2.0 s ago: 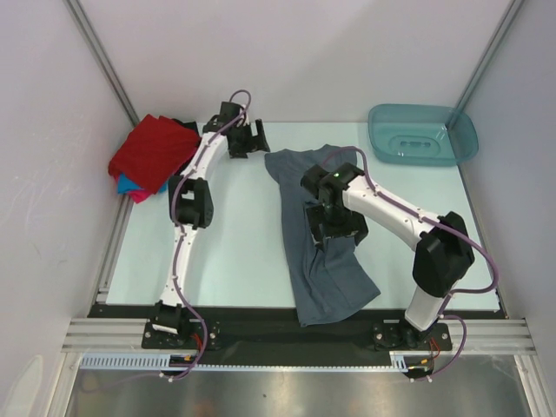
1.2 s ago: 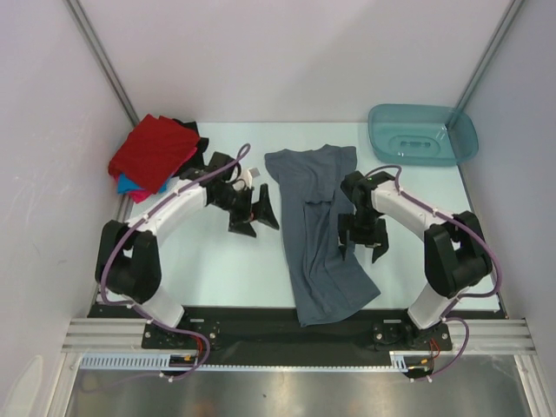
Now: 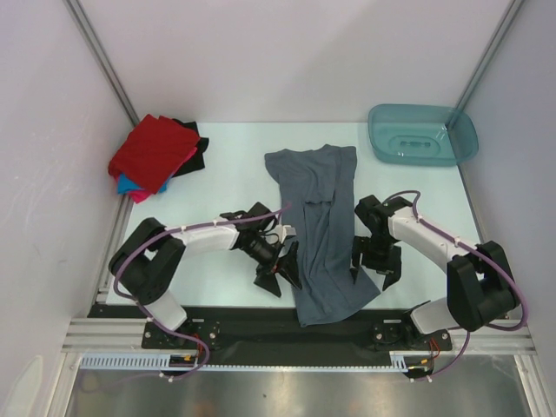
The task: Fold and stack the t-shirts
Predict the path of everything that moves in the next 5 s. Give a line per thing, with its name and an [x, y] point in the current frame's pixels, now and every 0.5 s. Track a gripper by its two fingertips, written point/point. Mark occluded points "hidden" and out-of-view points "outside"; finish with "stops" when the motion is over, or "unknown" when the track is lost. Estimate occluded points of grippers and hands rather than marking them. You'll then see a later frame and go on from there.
gray-blue t-shirt: [321, 233] [321, 233] [321, 233] [321, 233] [321, 233] [321, 233] [321, 233] [321, 233] [320, 232] [319, 233] [315, 244]
robot's left gripper: [281, 294]/[301, 287] [282, 260]/[306, 255] [258, 221]/[284, 217] [252, 273]/[283, 274] [282, 295]/[311, 295] [288, 315]/[315, 314] [298, 315]/[322, 315] [304, 314]/[322, 314] [311, 314]/[311, 314] [305, 299]/[305, 299] [282, 315]/[282, 315]
robot's right gripper: [356, 282]/[383, 288] [359, 280]/[386, 286] [358, 273]/[387, 277] [352, 265]/[381, 270] [349, 275]/[375, 281] [354, 291]/[380, 297] [354, 280]/[379, 287] [356, 278]/[378, 285] [359, 281]/[359, 281] [355, 291]/[355, 291] [355, 309]/[355, 309]

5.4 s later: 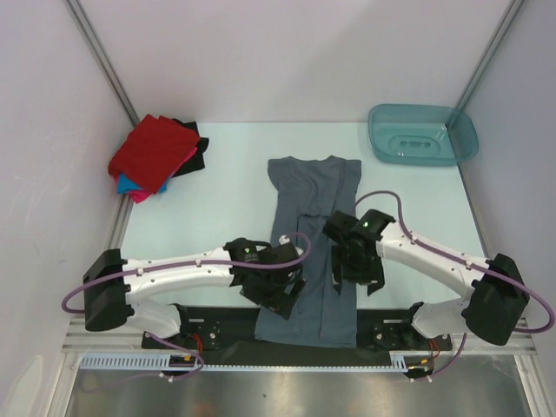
robot's left gripper: [260, 301]/[288, 315] [273, 223]/[301, 228] [285, 183]/[310, 186] [283, 182]/[305, 182] [277, 174]/[300, 172] [244, 165]/[267, 162] [271, 158]/[291, 154] [290, 157]/[305, 149] [289, 166]/[305, 158] [282, 164]/[302, 159] [277, 158]/[295, 154]
robot's right gripper: [340, 291]/[367, 293] [328, 226]/[350, 230] [328, 193]/[347, 197] [329, 194]/[348, 197] [331, 179]/[353, 183] [336, 186]/[359, 189] [336, 190]/[358, 192] [337, 195]/[359, 197] stops

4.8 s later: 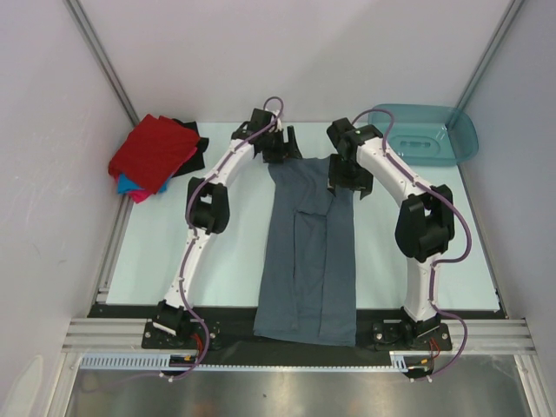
robot's left gripper: [281, 162]/[300, 157] [269, 155]/[288, 150] [252, 145]/[274, 139] [240, 126]/[264, 118] [241, 151]/[264, 142] [239, 148]/[263, 139] [239, 149]/[263, 140] [240, 150]/[264, 141] [244, 154]/[267, 144] [246, 157]/[269, 148] [247, 157]/[270, 148]
robot's right gripper: [338, 195]/[361, 197] [337, 191]/[361, 194] [327, 162]/[337, 168] [316, 163]/[323, 169] [322, 166]/[330, 172] [327, 166]/[334, 172] [325, 170]/[331, 175] [327, 172]/[327, 172] [327, 166]/[327, 166] [327, 162]/[327, 162] [333, 163]/[333, 163]

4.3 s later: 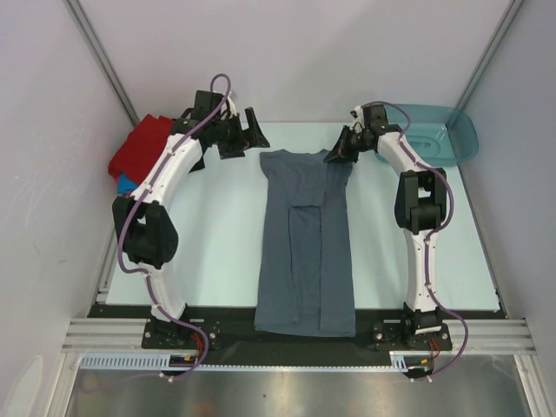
robot's left gripper: [245, 154]/[269, 145] [247, 157]/[270, 148] [248, 157]/[271, 148] [248, 157]/[271, 148] [249, 161]/[272, 152] [247, 161]/[270, 153] stops
robot's right gripper: [326, 161]/[326, 161] [332, 160]/[332, 160] [335, 174]/[335, 174] [329, 178]/[345, 184] [316, 173]/[328, 181] [311, 188]/[320, 196] [316, 190]/[325, 197] [317, 197]/[326, 204] [321, 203]/[321, 203] stops

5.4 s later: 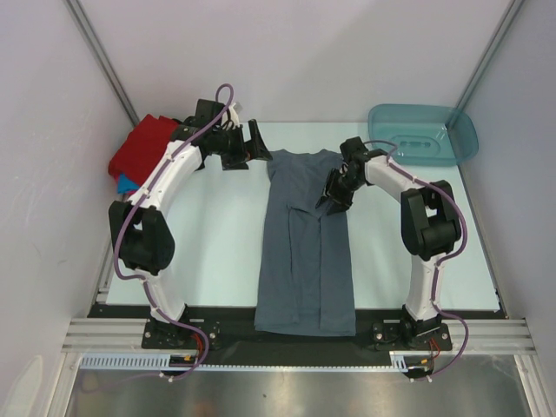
robot's left gripper: [249, 167]/[272, 159] [251, 167]/[273, 159] [263, 175]/[283, 167] [257, 195]/[279, 186] [244, 255]/[269, 250] [229, 298]/[253, 293] [232, 302]/[256, 298] [240, 309]/[264, 307] [249, 317]/[273, 319] [256, 319]/[278, 322] [264, 319]/[274, 321]
robot's right gripper: [318, 206]/[328, 213] [352, 144]/[369, 154] [349, 161]/[364, 168] [352, 181]/[369, 189] [344, 240]/[365, 249] [356, 286]/[378, 296] [356, 297]/[378, 305] [350, 316]/[369, 319] [346, 319]/[364, 321] [345, 324]/[359, 325] [348, 327]/[351, 327]

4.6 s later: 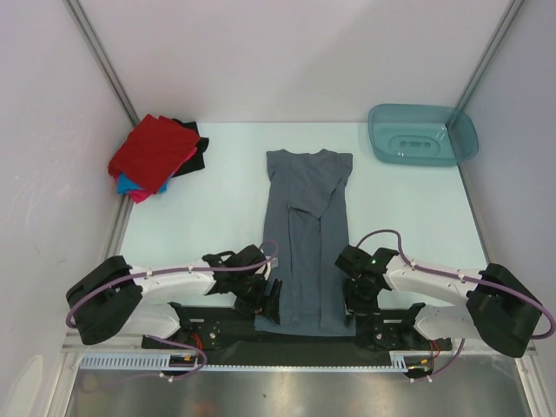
gray-blue t-shirt: [306, 245] [307, 244] [306, 239] [306, 233] [305, 226] [305, 221] [305, 217] stops
robot's left gripper: [258, 319]/[279, 323] [270, 318]/[273, 318] [267, 327]/[267, 327] [275, 311]/[276, 311] [273, 272]/[277, 273] [272, 248]/[277, 248] [264, 225]/[268, 224] [268, 213]/[281, 210] [267, 229]/[278, 226] [269, 237]/[279, 236] [272, 240]/[282, 239]
robot's right gripper: [346, 324]/[358, 326] [348, 327]/[349, 327] [343, 317]/[343, 317] [330, 289]/[330, 289] [338, 266]/[338, 266] [333, 240]/[333, 240] [337, 223]/[337, 223] [332, 208]/[350, 213] [332, 197]/[353, 203] [334, 193]/[355, 200] [335, 193]/[357, 200]

